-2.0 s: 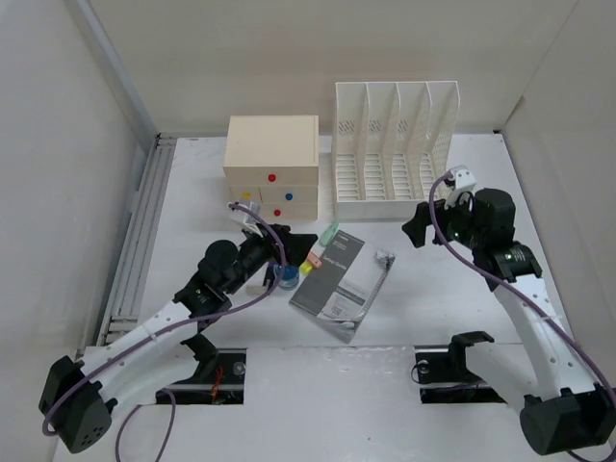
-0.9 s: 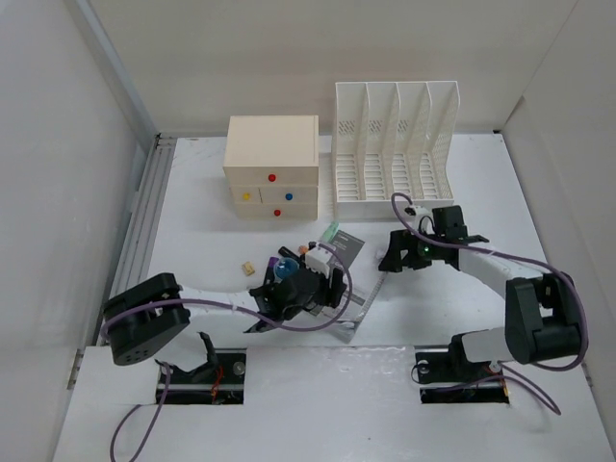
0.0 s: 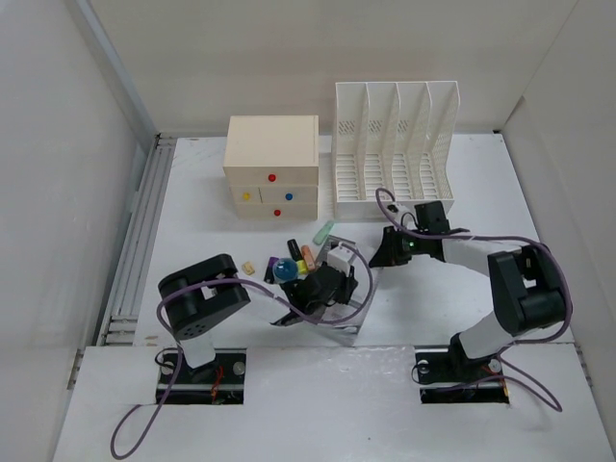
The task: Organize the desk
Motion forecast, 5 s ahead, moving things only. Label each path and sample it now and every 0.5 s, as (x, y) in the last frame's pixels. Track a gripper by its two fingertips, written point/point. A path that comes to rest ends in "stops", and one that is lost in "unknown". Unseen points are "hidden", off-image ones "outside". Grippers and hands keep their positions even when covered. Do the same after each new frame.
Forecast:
grey setup guide booklet: (342, 287) (365, 249) (376, 207) (382, 174) (388, 140) (374, 141) (378, 143) (379, 146) (377, 152) stops
robot's left gripper: (353, 279)/(358, 282) (344, 256)/(366, 267) (327, 243)/(348, 256) (320, 243)/(342, 255) (316, 246)/(338, 259) (308, 249)/(331, 260) (308, 250)/(330, 261) (309, 251)/(331, 262) (307, 250)/(329, 261) (267, 218)/(304, 217) (260, 173)/(269, 172)
robot's right gripper: (370, 264)/(372, 264) (388, 223)/(390, 222) (400, 191)/(402, 190) (432, 147)/(435, 146) (408, 127)/(411, 126) (372, 129)/(374, 129) (380, 121)/(383, 121) (375, 126)/(378, 125) (357, 152)/(384, 147) (363, 167)/(389, 143) (372, 201)/(377, 192)

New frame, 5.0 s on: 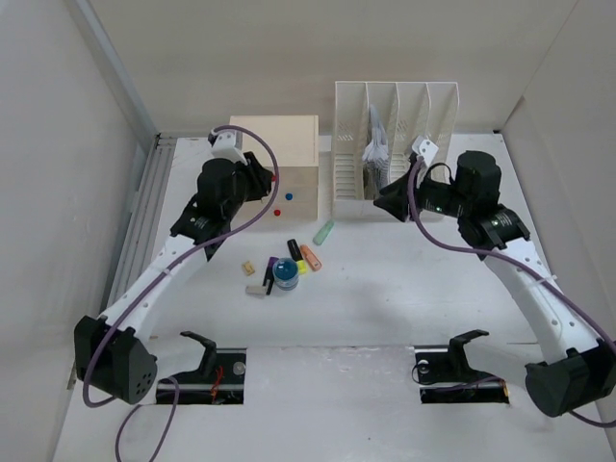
wide drawer with red knob: (272, 157) (272, 157) (272, 157) (272, 157) (272, 157) (272, 174) (271, 182) stops
robot's left gripper: (261, 174)/(270, 173) (267, 187)/(278, 186) (263, 185)/(274, 184) (269, 180)/(279, 179) (270, 180)/(277, 179) (272, 198)/(279, 197) (265, 215)/(295, 211) (255, 209)/(264, 209) (208, 208)/(243, 204) stops
robot's right gripper: (372, 201)/(378, 192) (369, 204)/(373, 197) (369, 204)/(373, 197) (369, 204)/(373, 197) (369, 204)/(373, 197) (369, 204)/(373, 197) (365, 213)/(374, 194) (333, 277)/(328, 246) (303, 294)/(296, 262) (284, 286)/(280, 255) (284, 287)/(281, 265)

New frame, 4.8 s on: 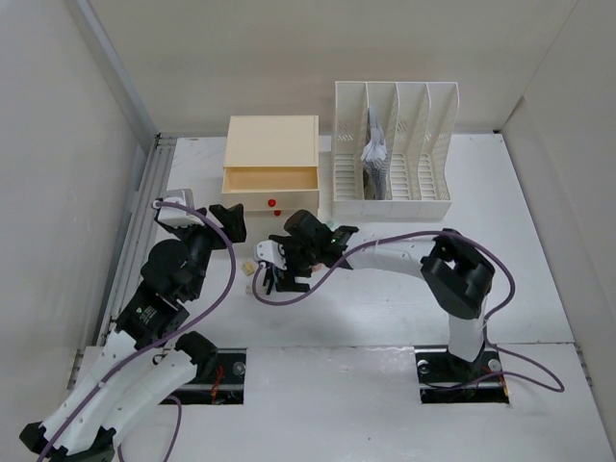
blue jar: (286, 273) (287, 275) (295, 247) (299, 225) (306, 219) (301, 219) (282, 231) (271, 246) (269, 256) (267, 261) (265, 265)
robot's left gripper: (205, 208)/(241, 204) (205, 208)/(241, 205) (210, 207)/(245, 206) (220, 205)/(259, 210) (245, 204)/(279, 232) (269, 214)/(291, 258) (233, 197)/(261, 243) (230, 217)/(250, 261) (252, 233)/(261, 279) (258, 243)/(265, 291) (261, 250)/(267, 298)
robot's right gripper: (285, 290)/(280, 260) (286, 289)/(282, 266) (287, 264)/(281, 238) (298, 227)/(294, 204) (314, 223)/(302, 204) (314, 221)/(300, 203) (289, 233)/(273, 217) (277, 249)/(260, 234) (271, 258)/(254, 245) (268, 267)/(251, 255) (268, 267)/(251, 255)

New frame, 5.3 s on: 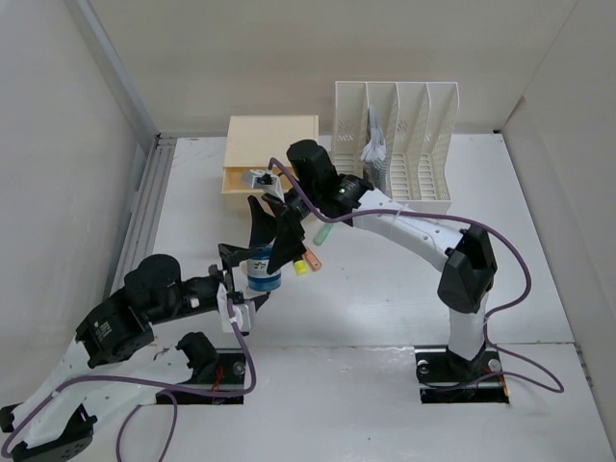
blue jar: (264, 269) (265, 270) (265, 270) (261, 266) (262, 195) (267, 154) (266, 157) (266, 168) (268, 177) (269, 184) (269, 184)
robot's left gripper: (264, 252)/(269, 296) (265, 253)/(270, 287) (264, 252)/(269, 287) (260, 249)/(268, 284) (249, 165)/(282, 183) (255, 150)/(288, 148) (249, 166)/(279, 160) (256, 173)/(284, 168) (258, 176)/(287, 173) (253, 174)/(289, 169) (257, 168)/(260, 168)
robot's right gripper: (266, 271)/(249, 259) (266, 272)/(249, 261) (267, 273)/(248, 260) (279, 249)/(258, 233) (327, 175)/(331, 155) (365, 177)/(374, 146) (365, 188)/(372, 159) (365, 188)/(371, 159) (366, 189)/(371, 160) (367, 189)/(371, 160) (360, 182)/(360, 182)

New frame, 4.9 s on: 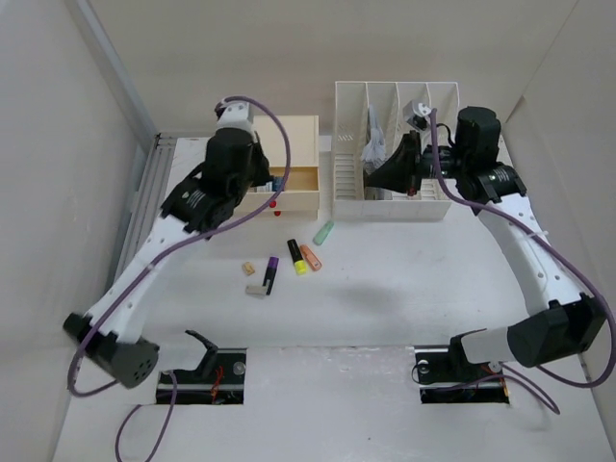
wide drawer with red knob: (271, 183) (271, 183) (271, 183) (272, 157) stops
robot's left gripper: (264, 161)/(267, 161) (228, 205)/(266, 211) (219, 207)/(258, 214) (207, 211)/(247, 218) (207, 216)/(246, 222) (230, 222)/(249, 219) (245, 226)/(255, 218) (227, 214)/(233, 204) (236, 202)/(241, 192) (245, 199)/(249, 193) (246, 203)/(248, 199)
robot's right gripper: (365, 181)/(365, 181) (292, 223)/(292, 223) (286, 206)/(286, 206) (281, 181)/(281, 181) (275, 189)/(280, 180) (310, 205)/(310, 205) (355, 161)/(355, 161) (353, 169)/(353, 169) stops

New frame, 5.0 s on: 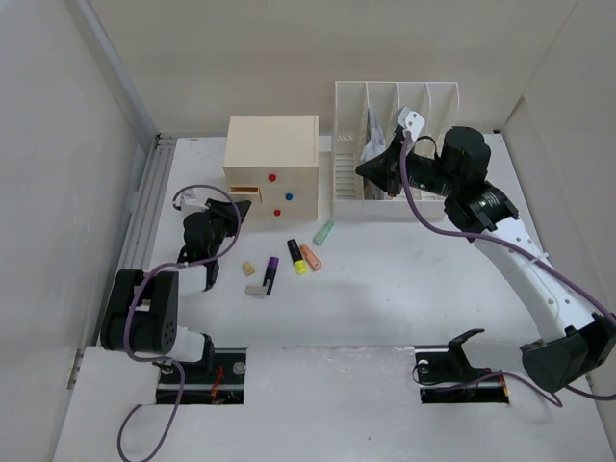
small drawer with yellow knob: (245, 191) (244, 205) stops
robot's left gripper: (246, 205)/(248, 201) (241, 228)/(252, 212) (234, 214)/(239, 211) (189, 219)/(211, 215) (178, 223)/(205, 221) (178, 223)/(205, 221) (177, 224)/(203, 222) stops
robot's right gripper: (356, 168)/(356, 168) (349, 177)/(352, 169) (319, 246)/(315, 227) (280, 275)/(270, 265) (276, 281)/(265, 272) (275, 279)/(263, 273) (291, 292)/(279, 287) (287, 294)/(280, 289) (273, 281)/(269, 274) (243, 222)/(244, 212) (239, 204)/(241, 195)

